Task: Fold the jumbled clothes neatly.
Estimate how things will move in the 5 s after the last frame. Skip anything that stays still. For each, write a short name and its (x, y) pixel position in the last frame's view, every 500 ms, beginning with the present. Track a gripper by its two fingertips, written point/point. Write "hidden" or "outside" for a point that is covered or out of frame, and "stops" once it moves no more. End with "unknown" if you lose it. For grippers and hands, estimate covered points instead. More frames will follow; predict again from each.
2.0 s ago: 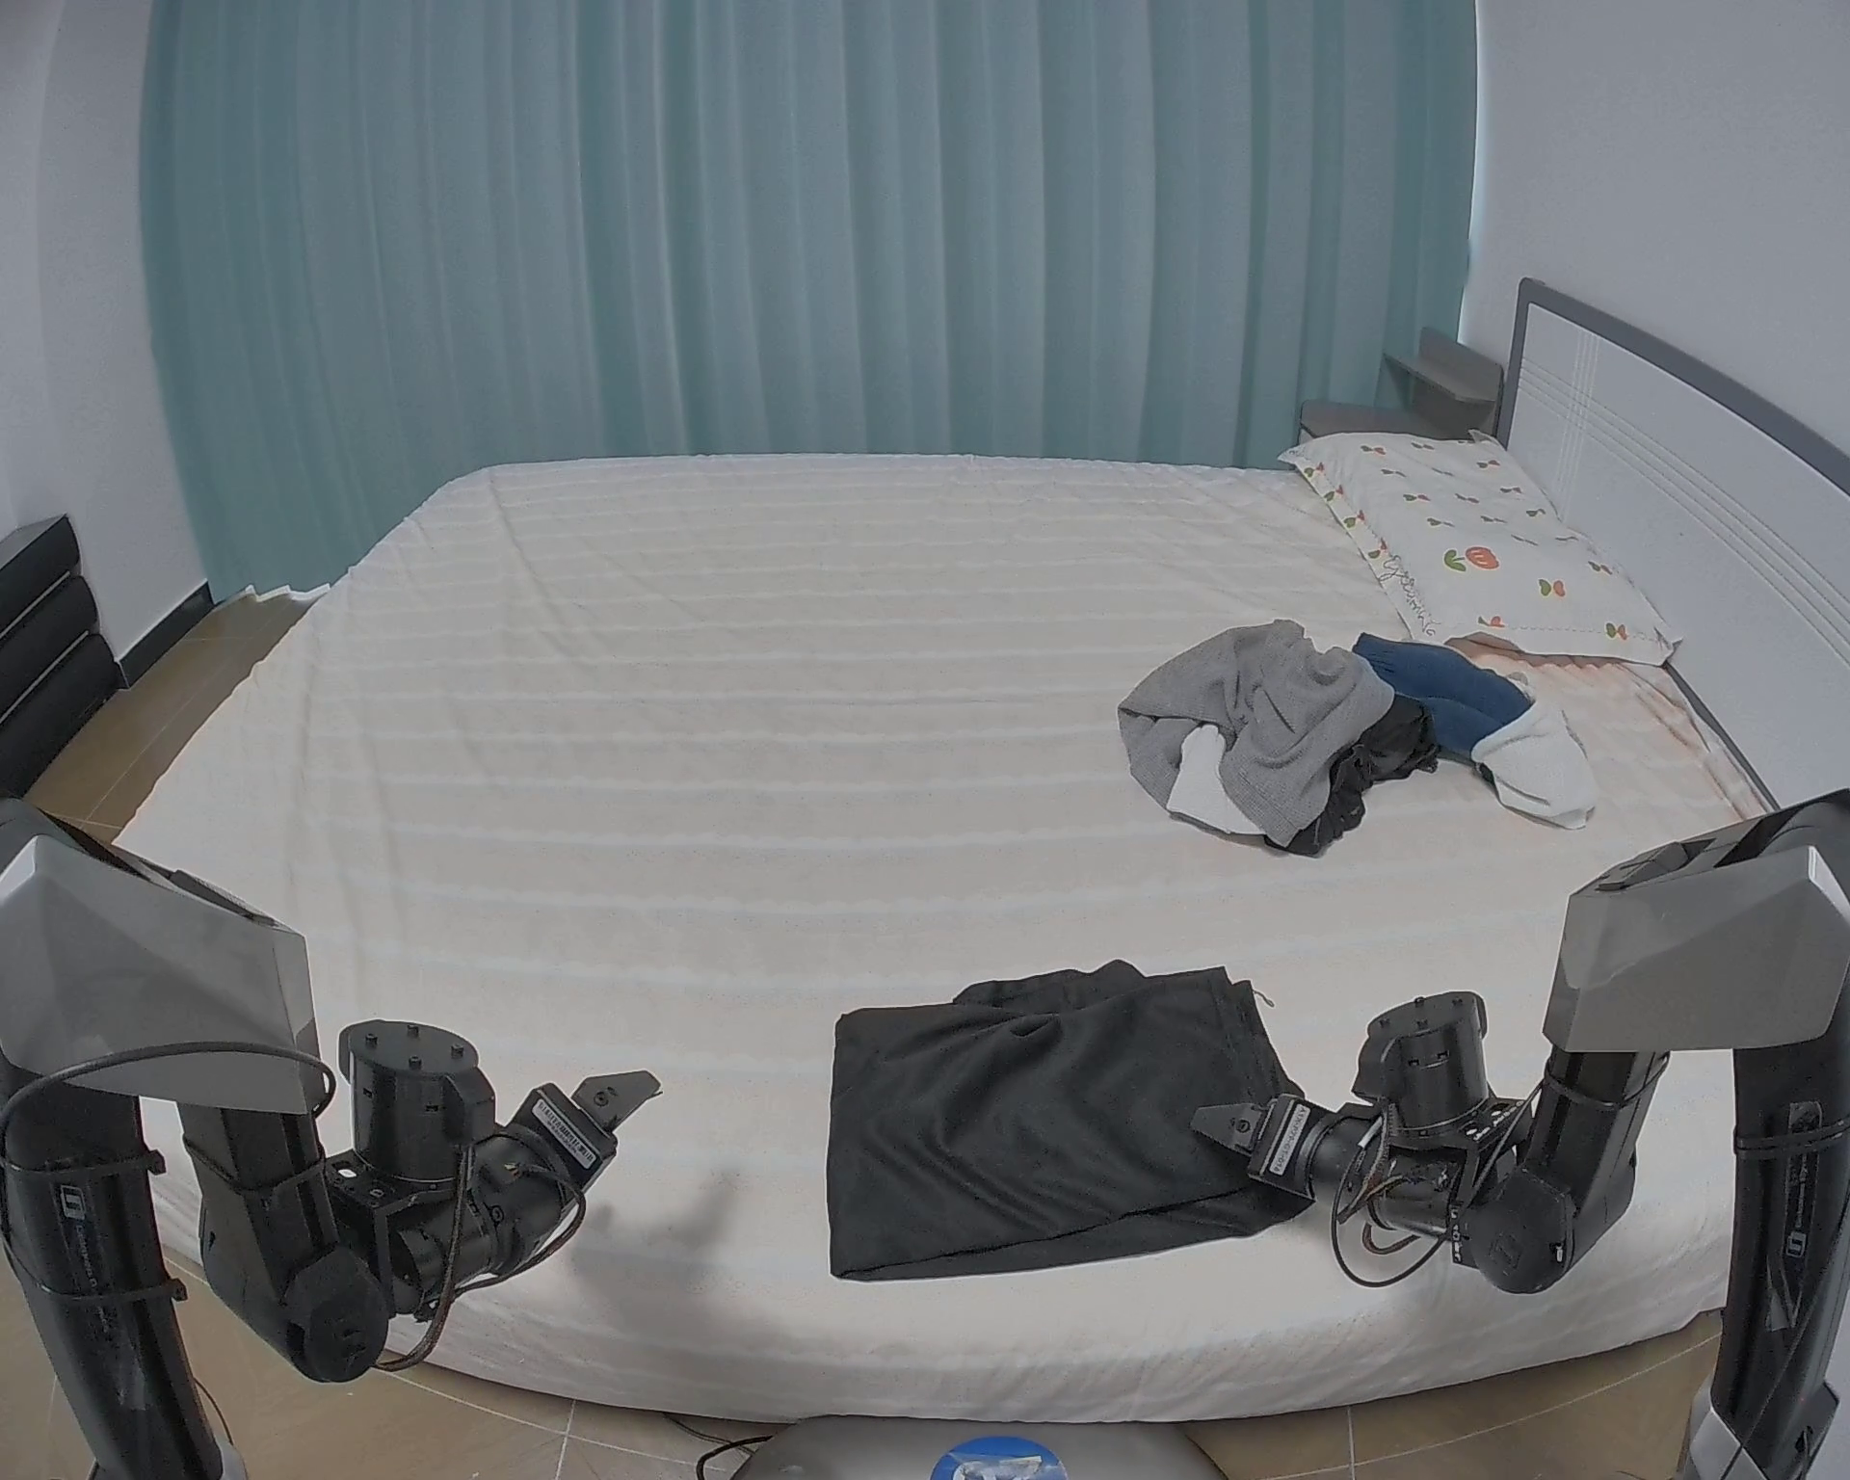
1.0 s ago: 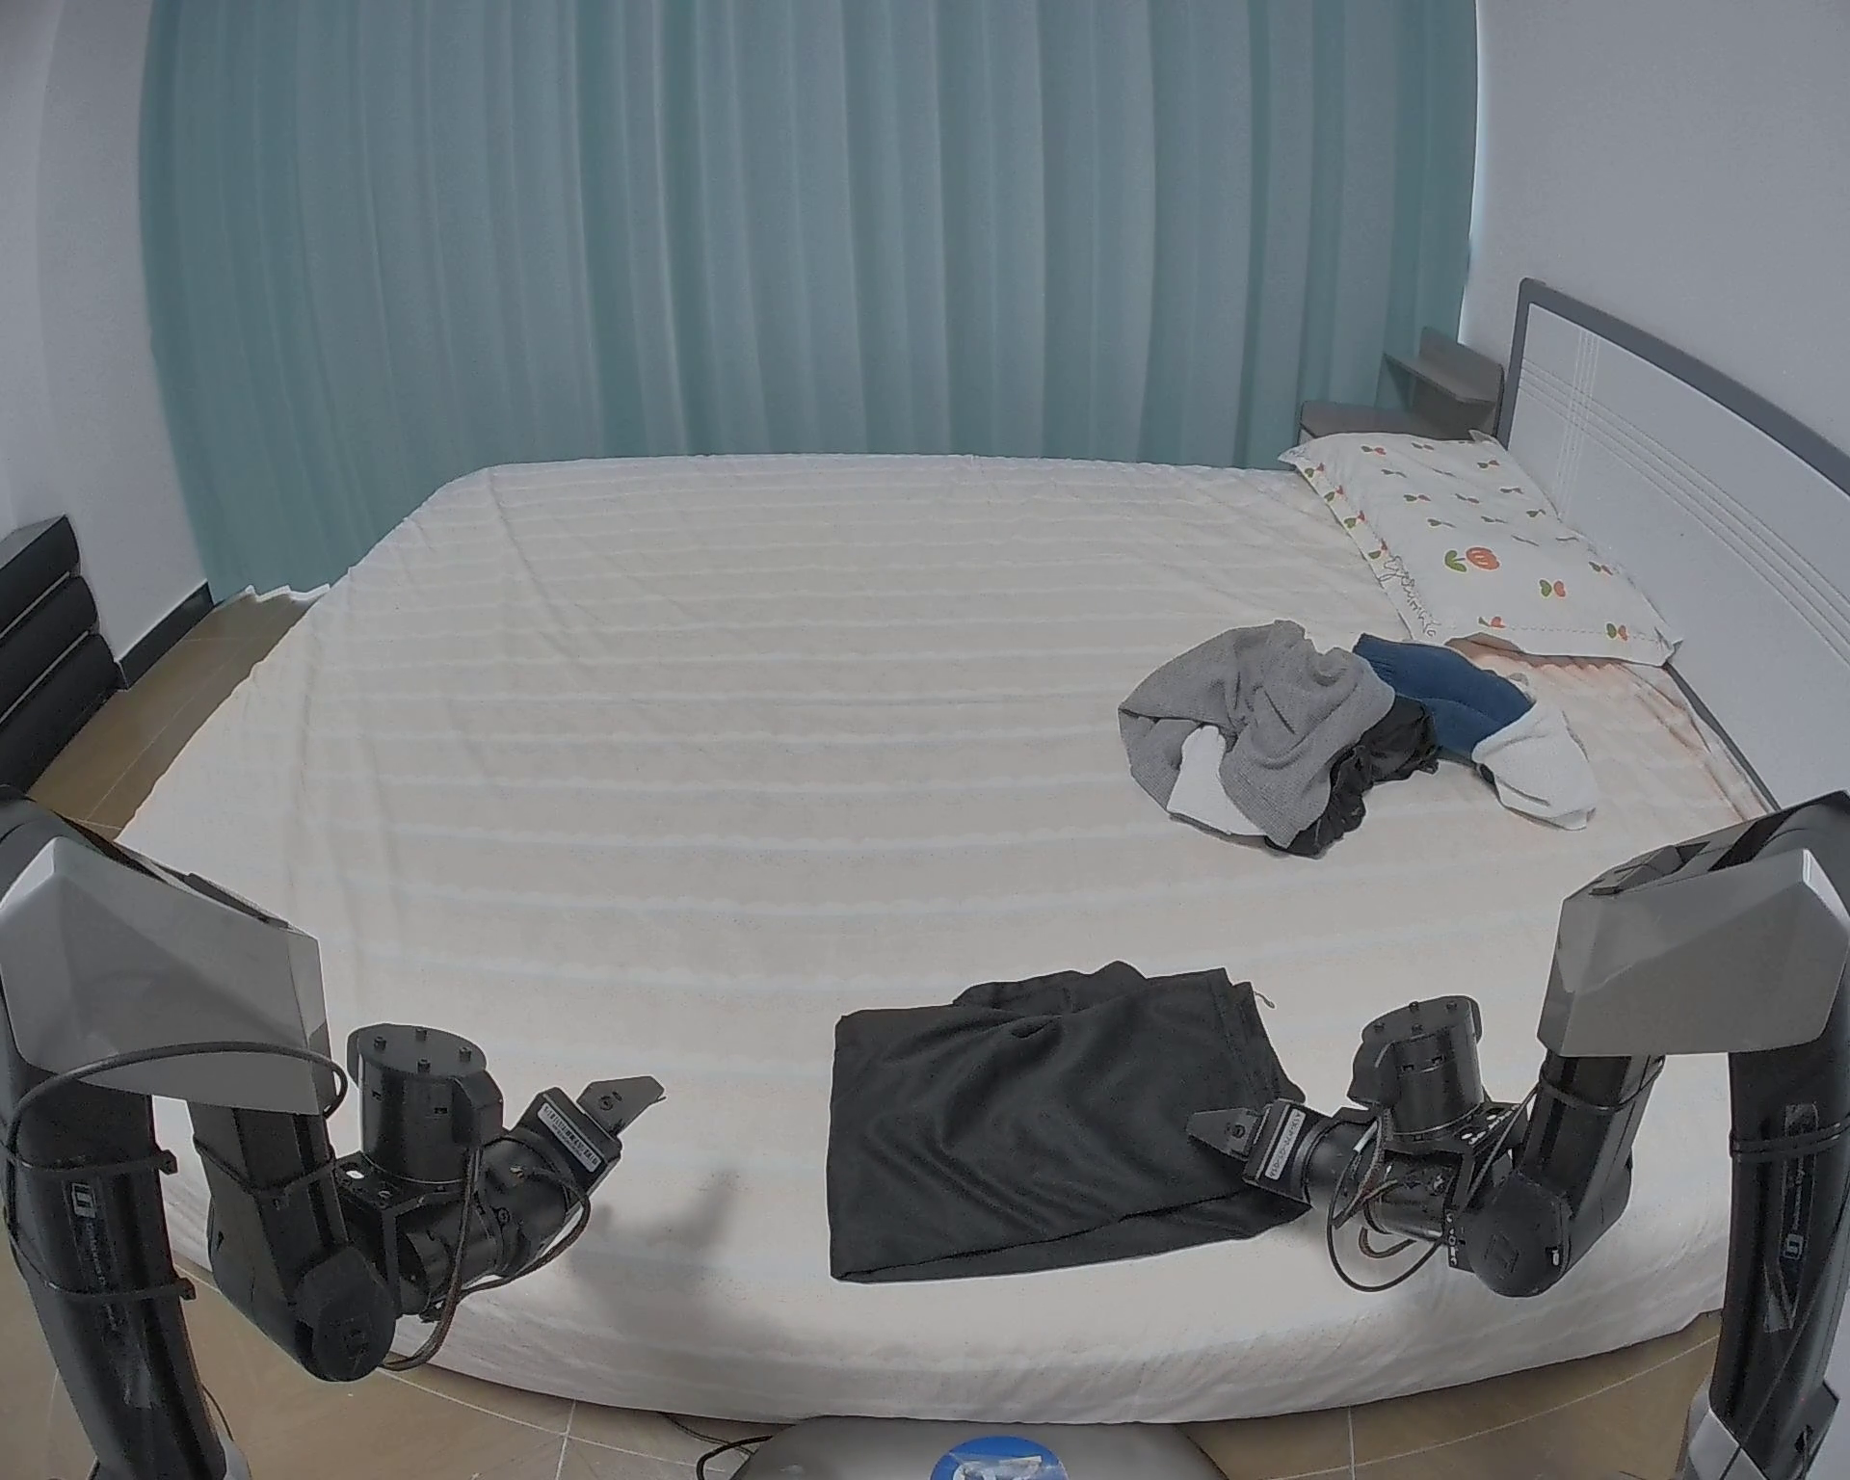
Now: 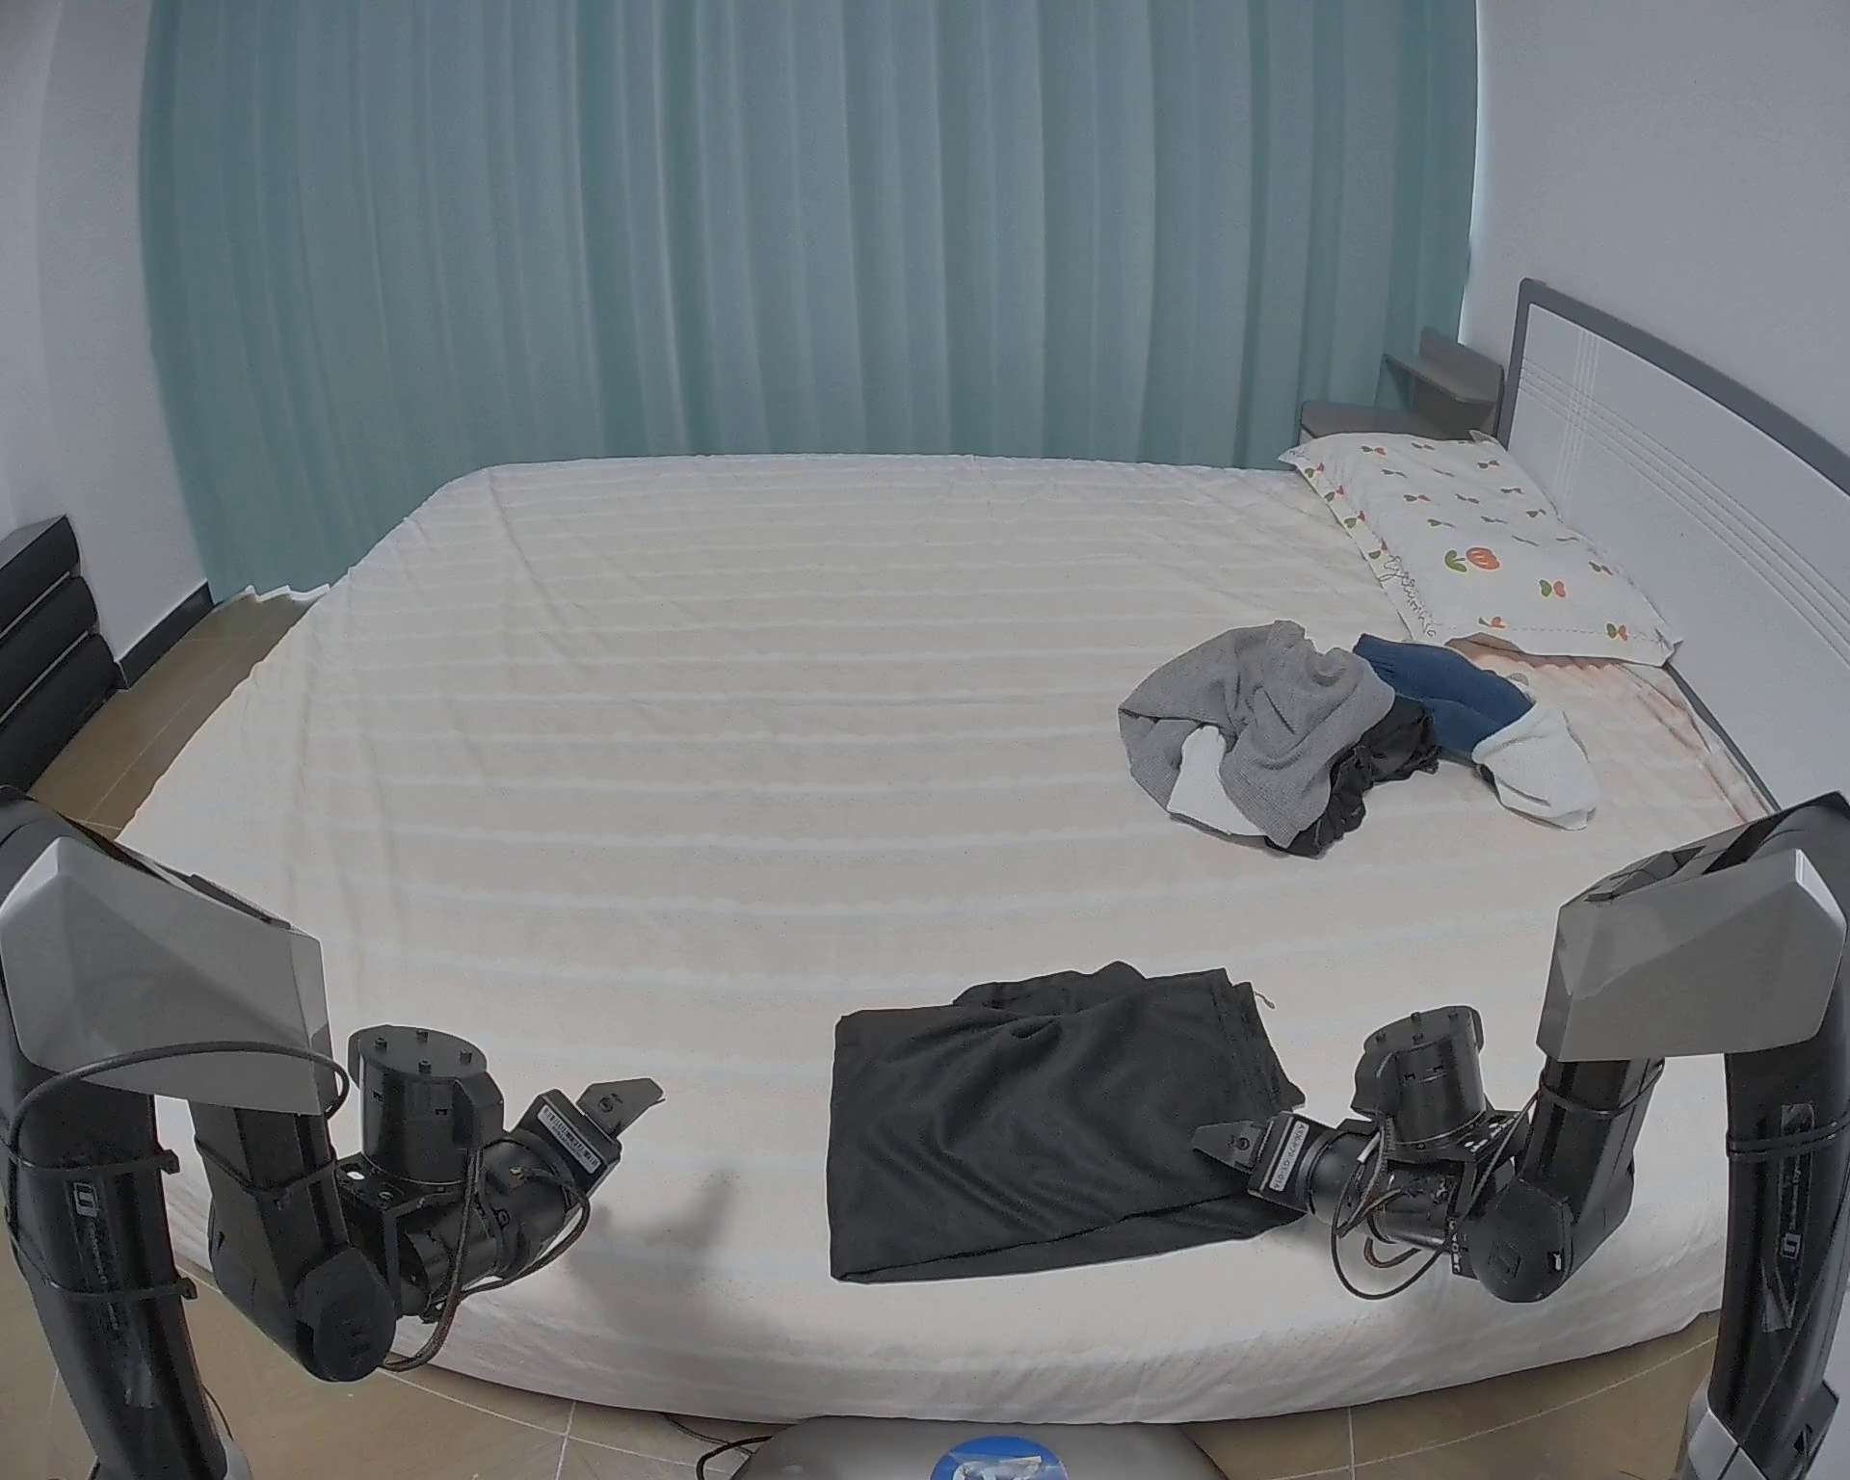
robot's right gripper: (1205, 1122)/(1306, 1162) (1200, 1124)/(1301, 1163) (1200, 1123)/(1301, 1162) (1196, 1115)/(1299, 1150) (1225, 1078)/(1324, 1117) (1222, 1102)/(1322, 1138) (1252, 1120)/(1306, 1139) (1287, 1144)/(1294, 1147) (1308, 1161)/(1315, 1163) (1313, 1175)/(1320, 1177) (1269, 1148)/(1371, 1179)

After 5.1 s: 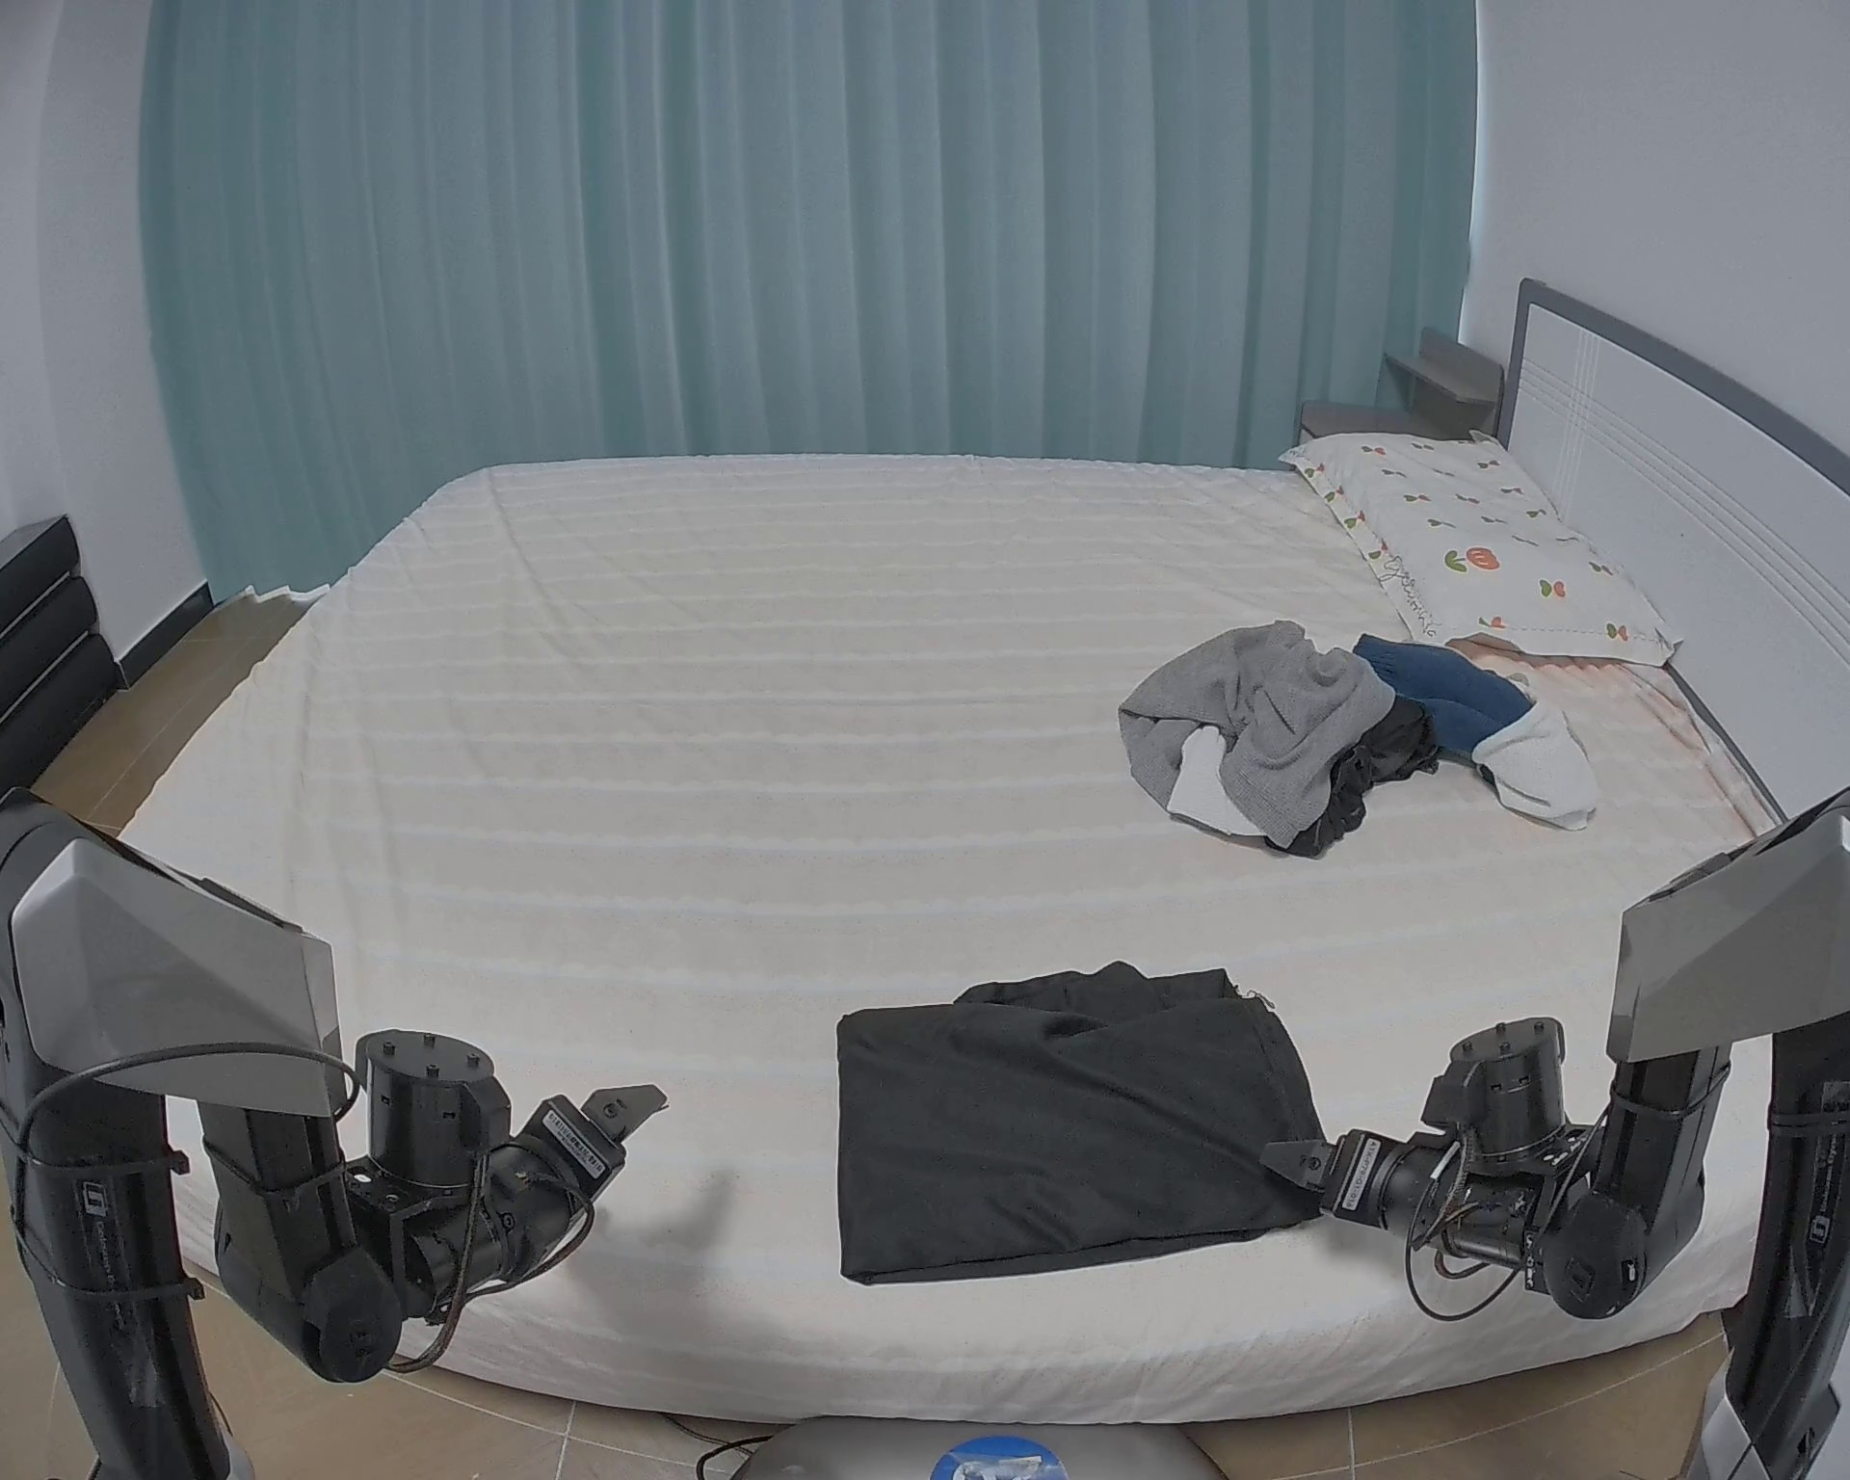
black trousers: (1067, 1127) (1085, 1131) (1102, 1134) (1113, 1136) (1113, 1136) (1113, 1136) (1113, 1136) (1116, 1155) (1121, 1183) stops
robot's right gripper: (1275, 1135)/(1376, 1168) (1300, 1094)/(1396, 1133) (1293, 1064)/(1388, 1106) (1283, 1060)/(1379, 1102) (1271, 1062)/(1366, 1103) (1261, 1076)/(1356, 1115) (1272, 1065)/(1367, 1105) (1273, 1062)/(1368, 1102) (1266, 1063)/(1361, 1103) (1239, 1056)/(1337, 1095) (1252, 1017)/(1346, 1062)

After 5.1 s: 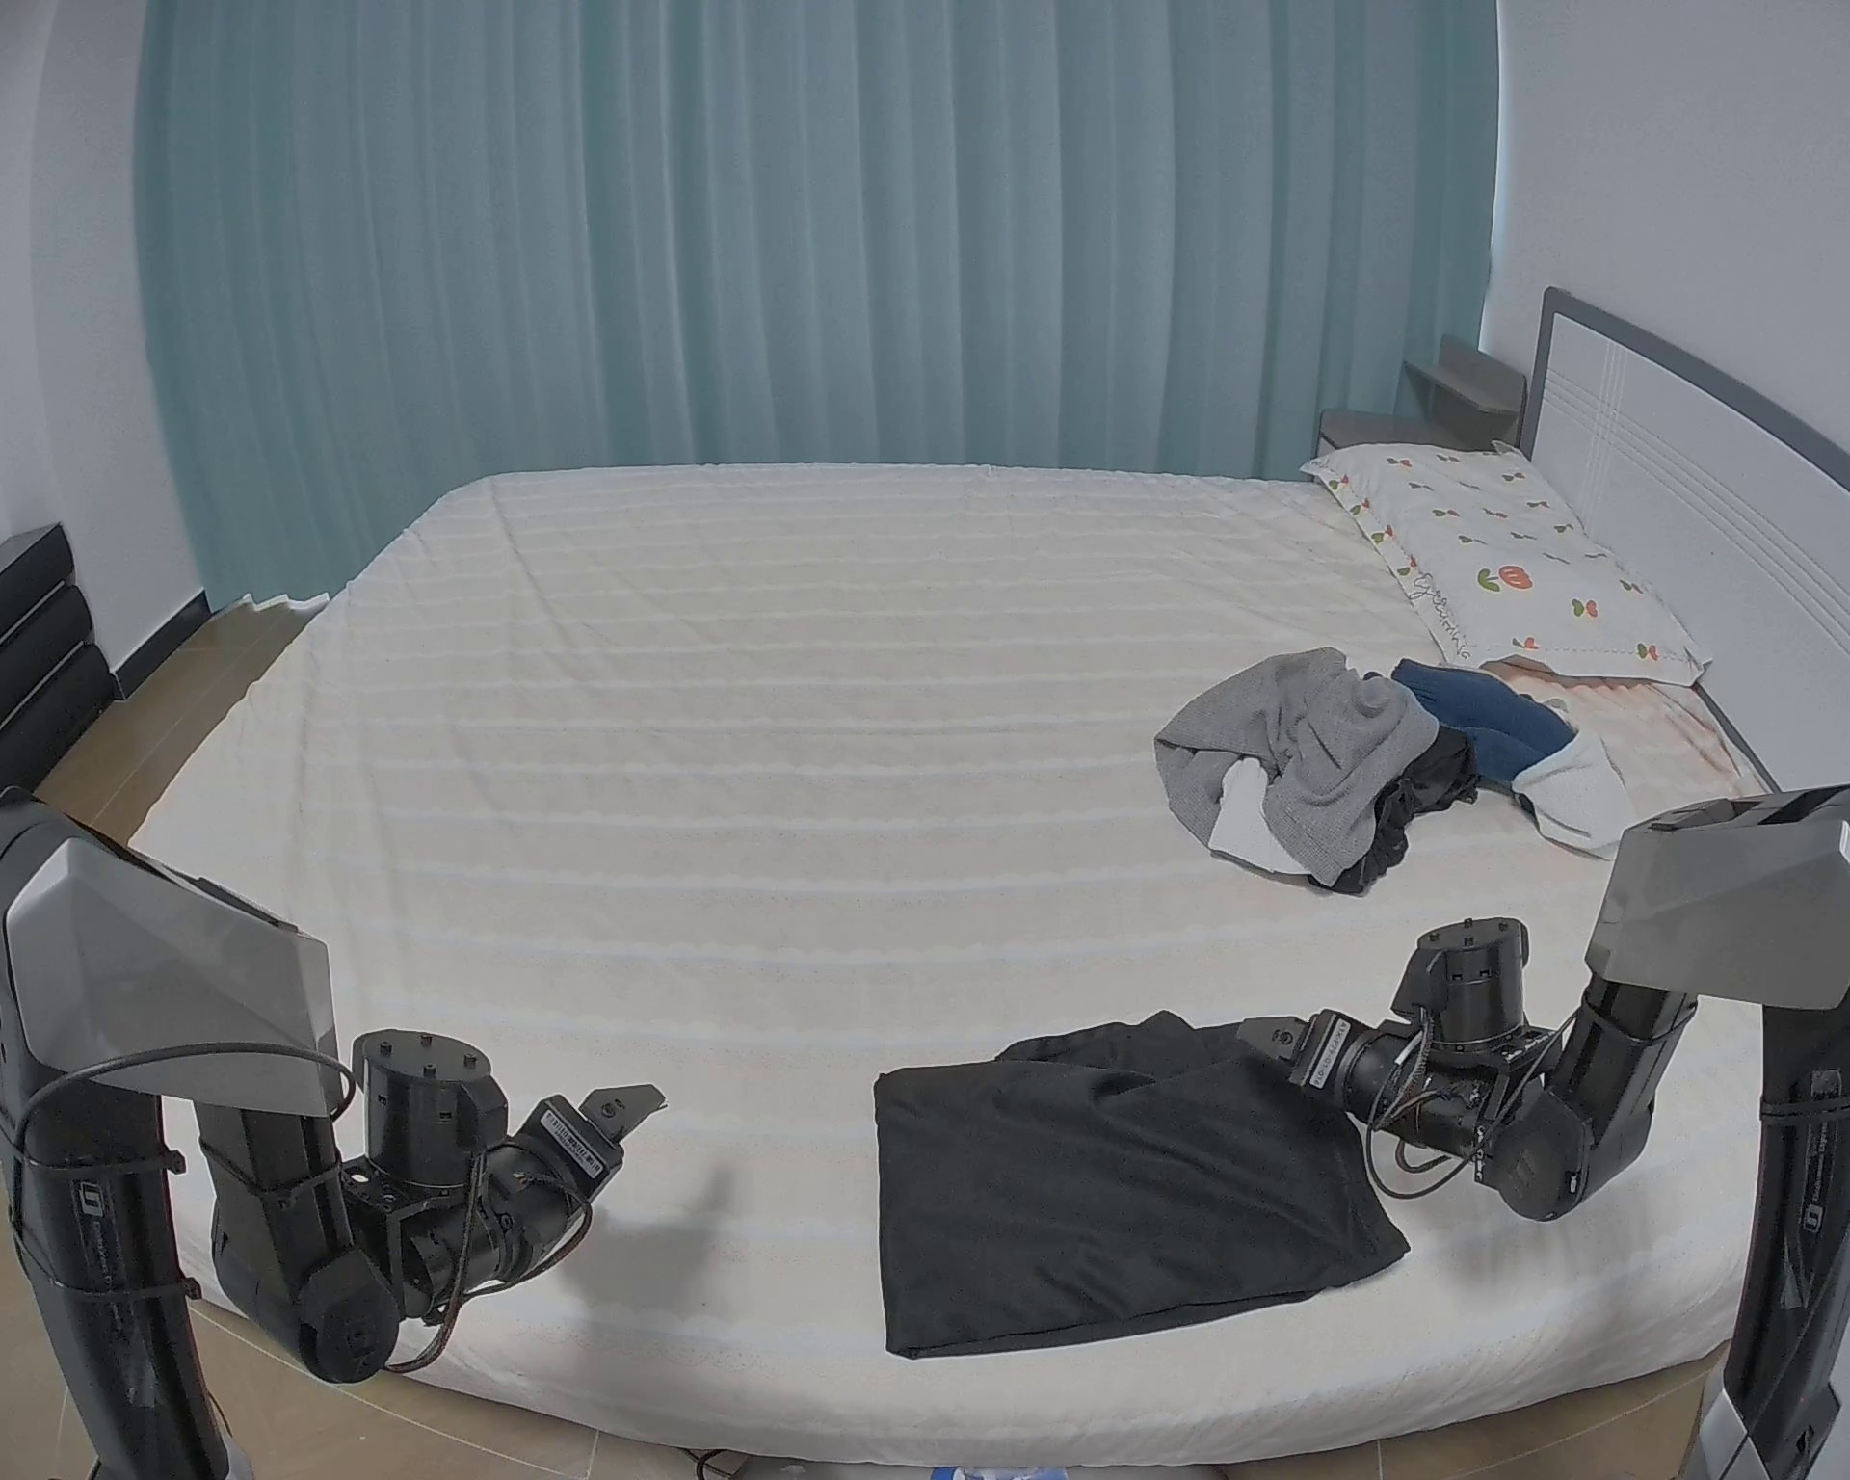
robot's right gripper: (1252, 1015)/(1346, 1060) (1262, 1039)/(1296, 1055) (1301, 1019)/(1306, 1022) (1322, 1012)/(1327, 1014) (1319, 1010)/(1343, 1024) (1321, 1058)/(1407, 1109) (1335, 1155)/(1423, 1187) (1382, 1215)/(1388, 1216) (1391, 1225)/(1397, 1226) (1367, 1210)/(1427, 1223) (1327, 1049)/(1411, 1093)

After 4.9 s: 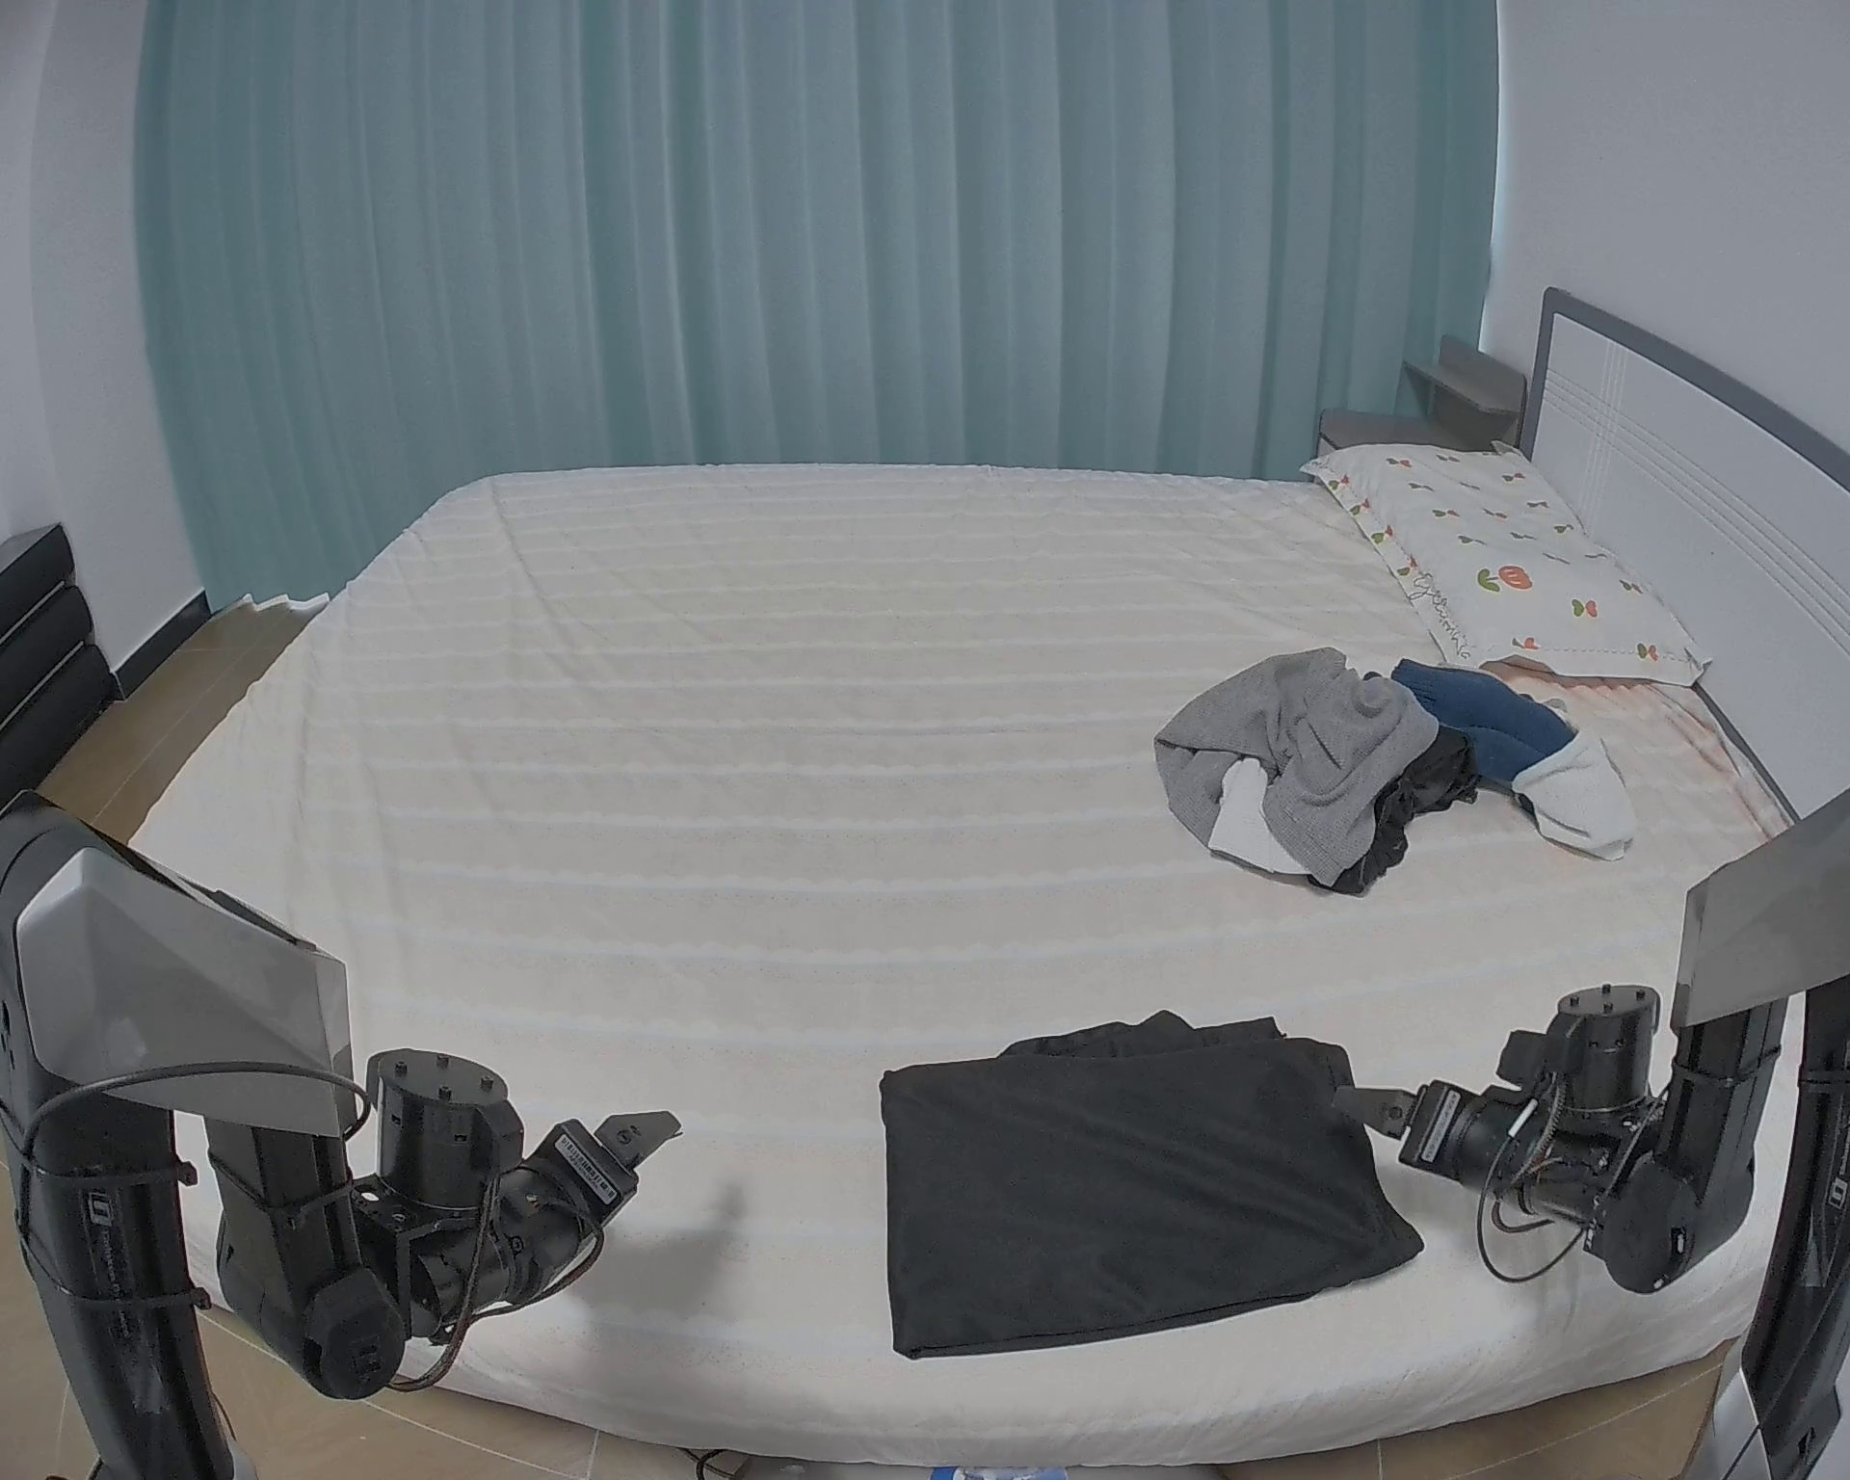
black trousers: (1133, 1185) (1133, 1185) (1135, 1185) (1136, 1185) (1132, 1179) (1122, 1164) (1111, 1148) (1036, 1144) (983, 1153) stops
robot's left gripper: (591, 1210)/(671, 1122) (592, 1210)/(673, 1123) (592, 1210)/(673, 1123) (592, 1210)/(673, 1123) (591, 1214)/(673, 1127) (613, 1212)/(698, 1128) (619, 1215)/(710, 1138) (626, 1205)/(718, 1130) (597, 1197)/(694, 1131) (608, 1179)/(706, 1116) (675, 1154)/(778, 1105)
robot's right gripper: (1341, 1076)/(1427, 1111) (1277, 1007)/(1355, 1065) (1320, 1028)/(1325, 1031) (1324, 1011)/(1342, 1027) (1344, 975)/(1416, 1047) (1440, 971)/(1520, 1040) (1470, 957)/(1555, 1017) (1477, 954)/(1564, 1009) (1473, 964)/(1561, 1018) (1460, 979)/(1549, 1031) (1442, 984)/(1533, 1035)

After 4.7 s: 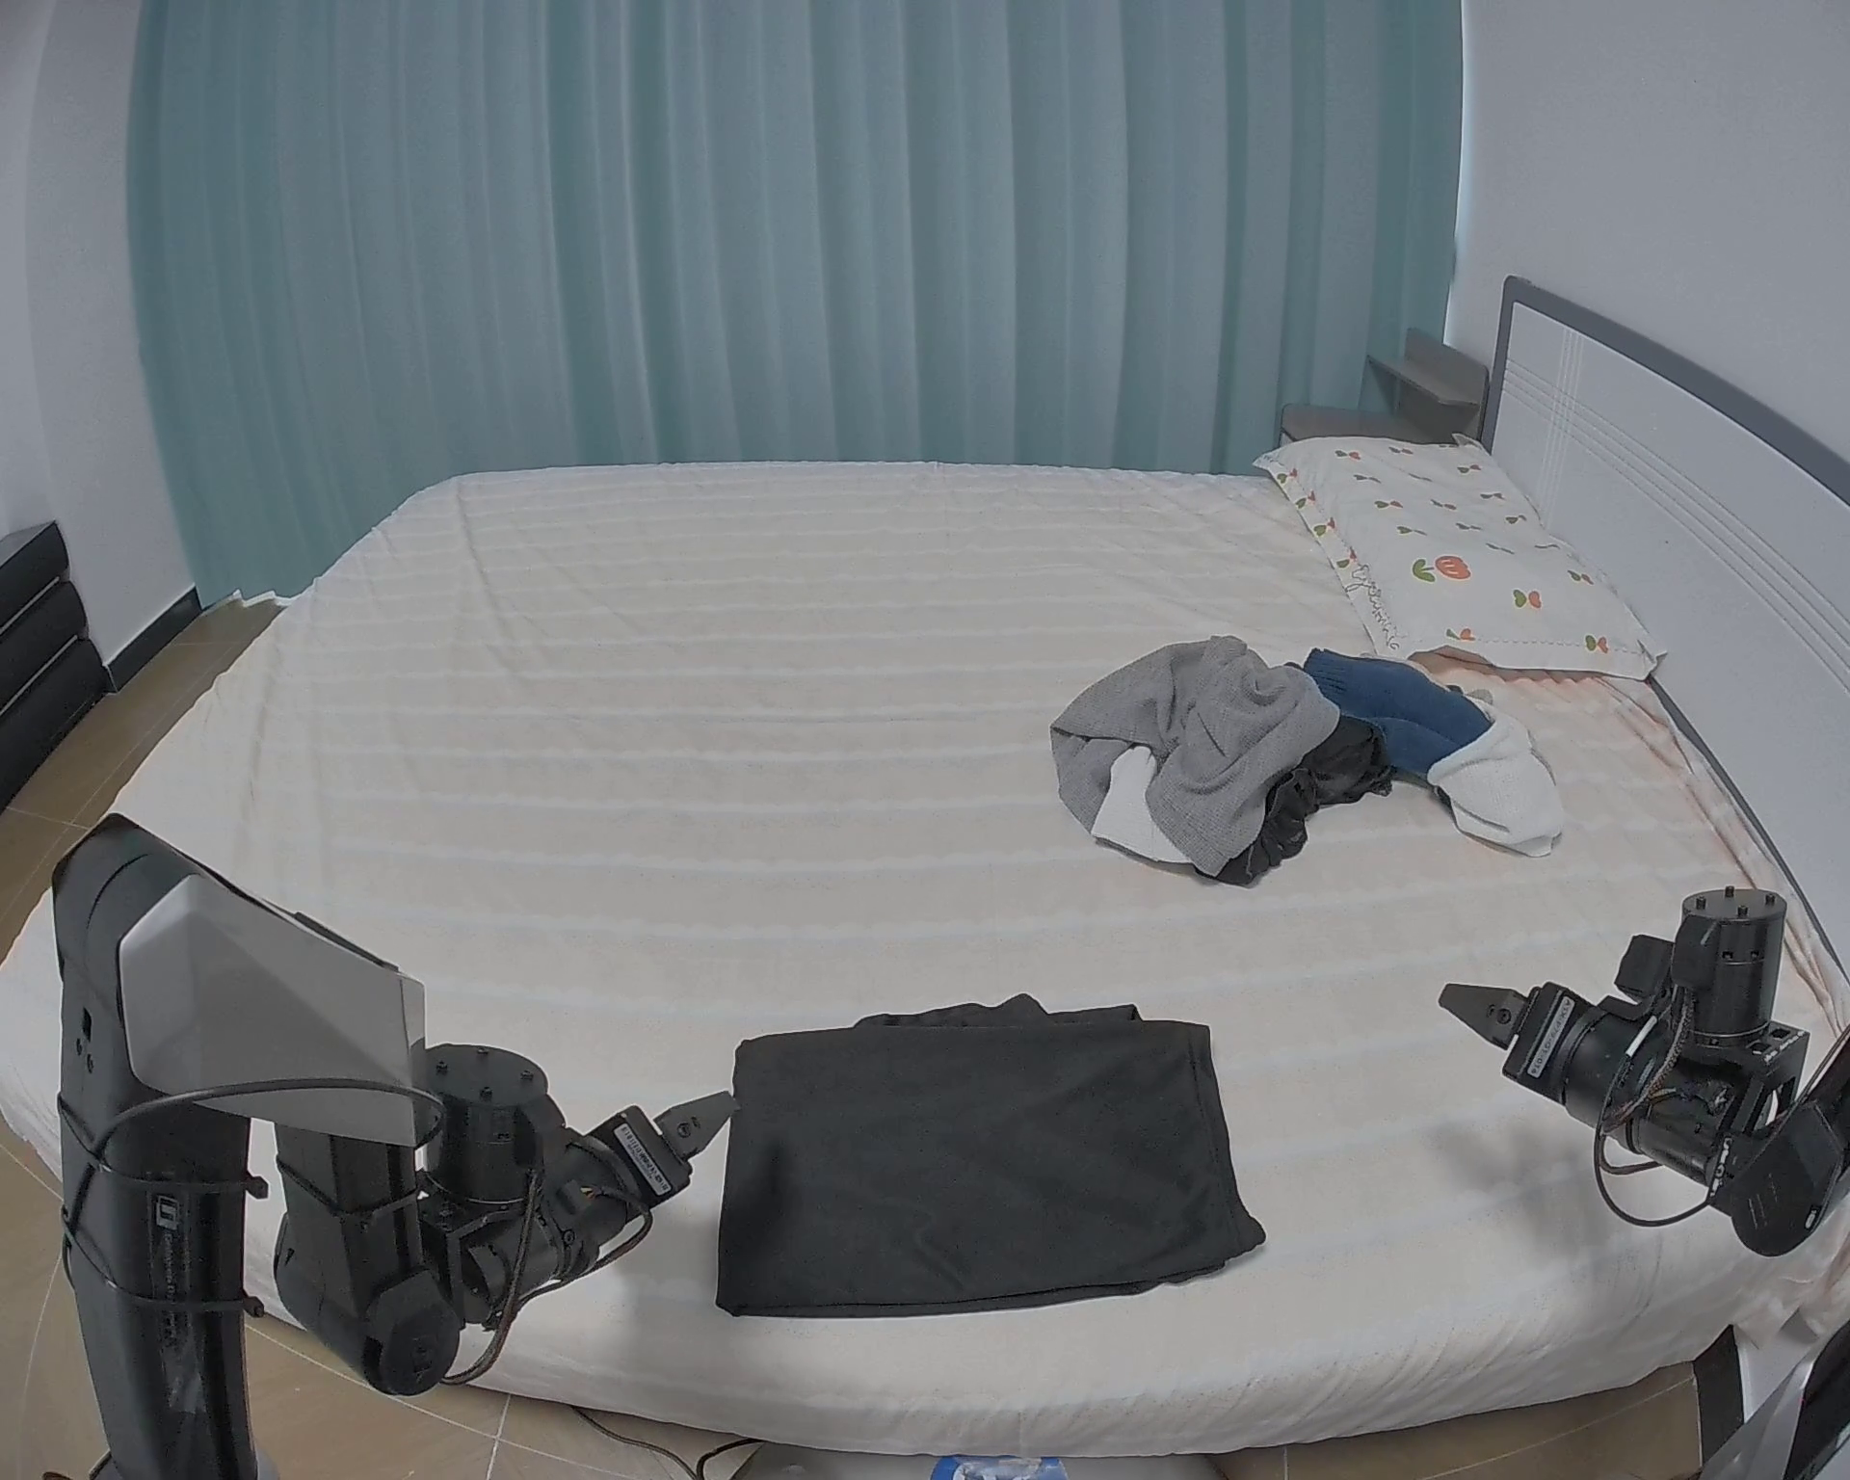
black trousers: (980, 1159) (980, 1159) (980, 1159) (971, 1159) (960, 1161) (929, 1166) (892, 1169) (860, 1170) (836, 1174) stops
robot's left gripper: (634, 1157)/(731, 1097) (700, 1165)/(806, 1120) (739, 1160)/(794, 1141) (732, 1137)/(739, 1135) (719, 1140)/(726, 1138) (679, 1138)/(686, 1135) (626, 1120)/(632, 1117) (582, 1123)/(588, 1119) (582, 1132)/(588, 1128) (517, 1135)/(613, 1072) (416, 1020)/(511, 950)
robot's right gripper: (1451, 982)/(1541, 1033) (1442, 984)/(1532, 1035) (1438, 989)/(1528, 1039) (1439, 988)/(1527, 1040) (1441, 987)/(1529, 1040) (1438, 986)/(1526, 1039) (1434, 988)/(1522, 1041) (1422, 990)/(1512, 1040) (1425, 993)/(1515, 1043) (1430, 988)/(1519, 1042) (1499, 950)/(1589, 995)

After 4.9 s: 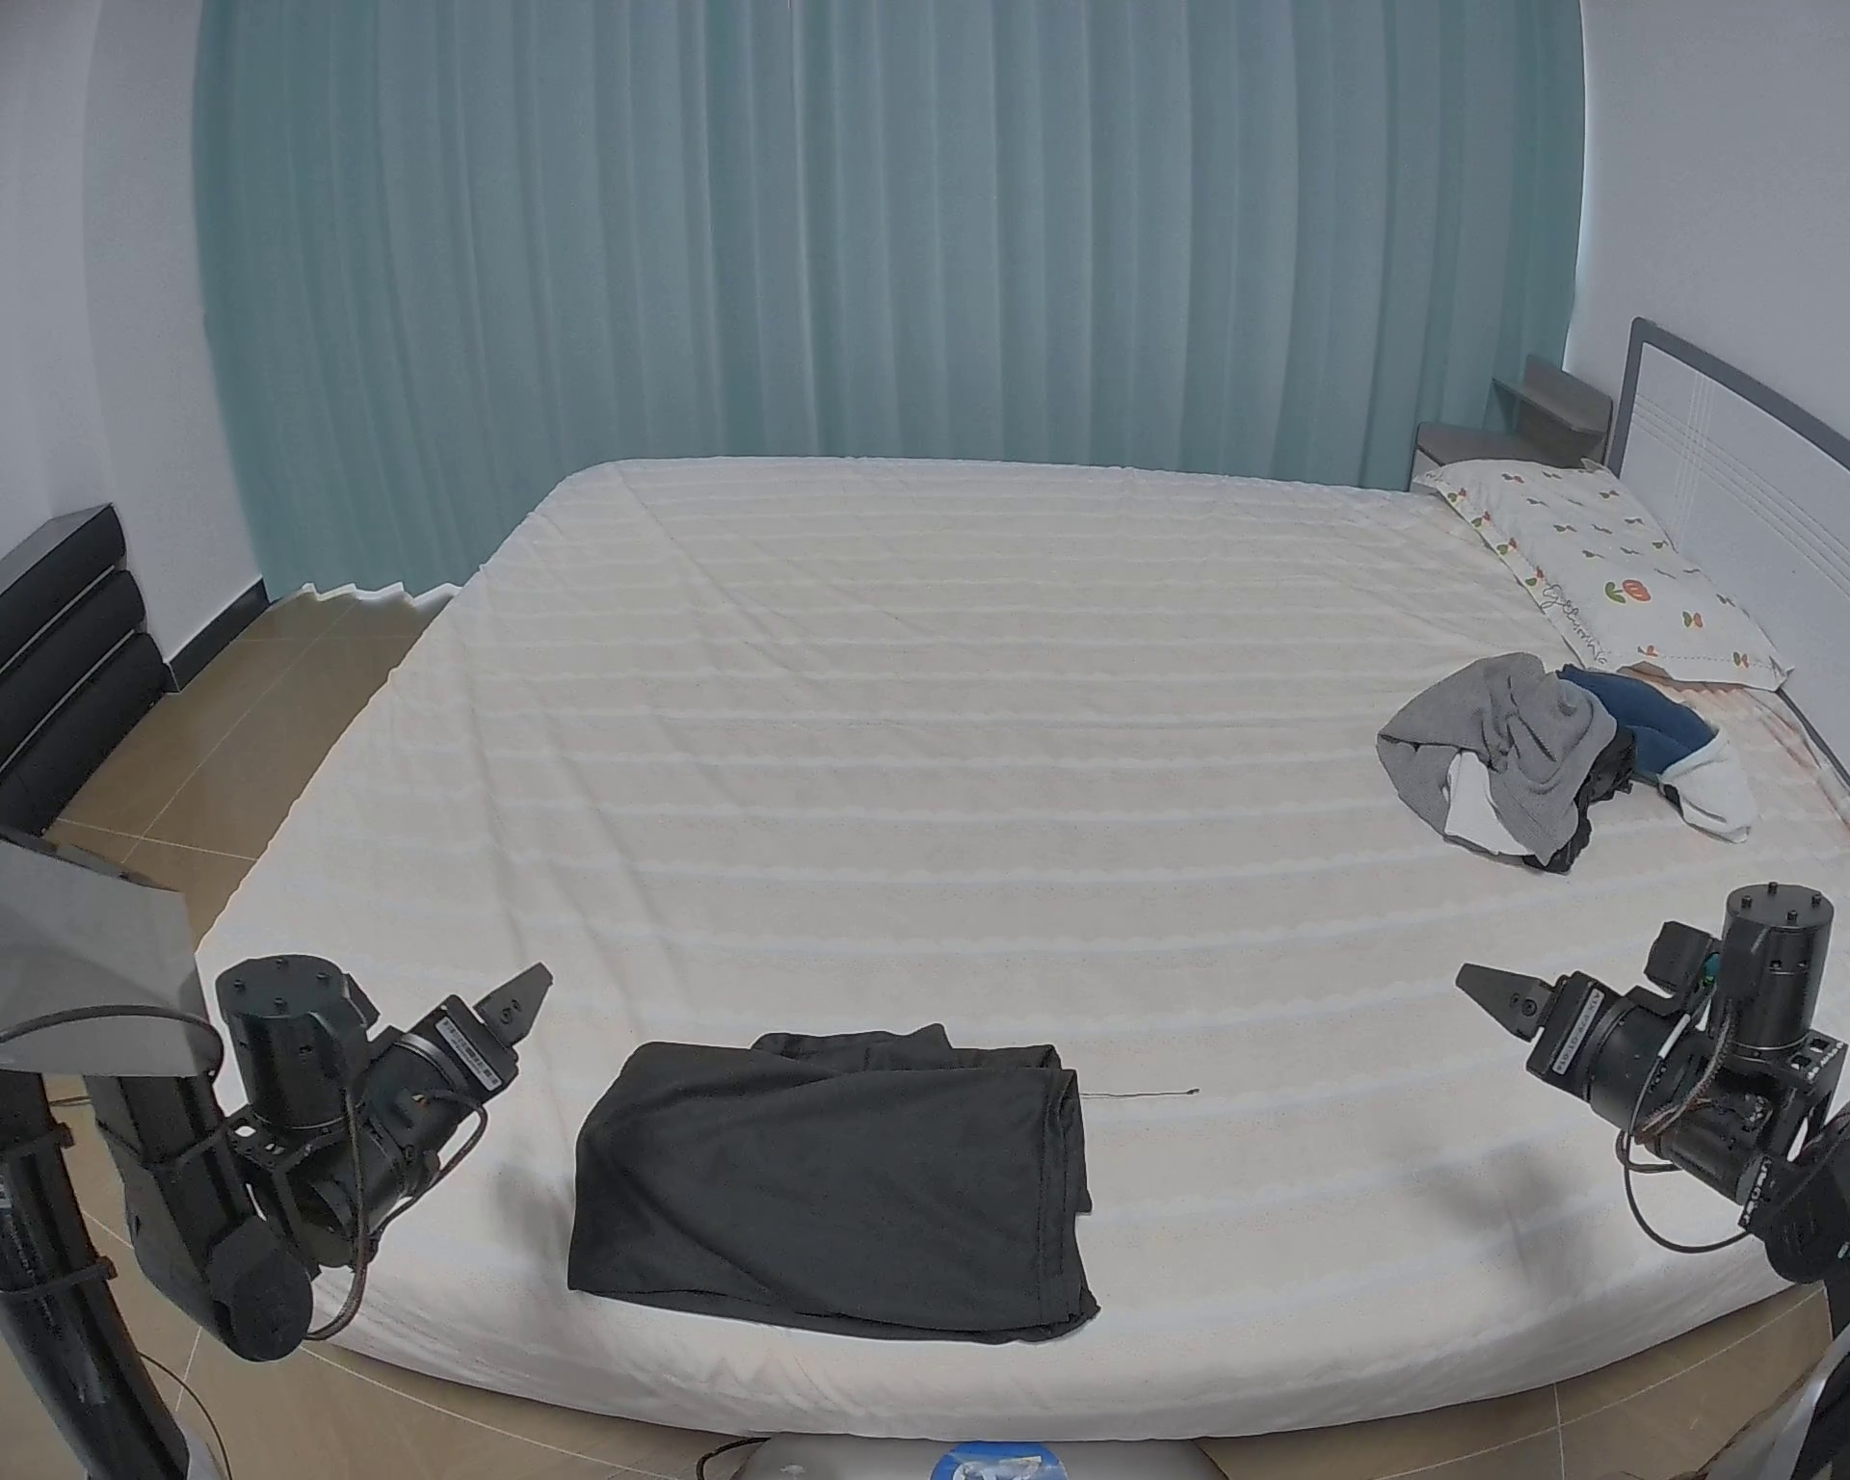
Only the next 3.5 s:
robot's left gripper: (441, 1040)/(535, 968) (282, 934)/(385, 873) (135, 981)/(245, 955) outside/(82, 1114) outside (22, 1184)/(134, 1232) (87, 1219)/(211, 1298) (91, 1234)/(223, 1308)
robot's right gripper: (1477, 958)/(1566, 1008) (1621, 958)/(1710, 975) (1704, 1138)/(1789, 1122) (1775, 1211)/outside (1816, 1168)/outside (1764, 1216)/outside (1727, 1255)/(1828, 1187) (1726, 1256)/(1827, 1187)

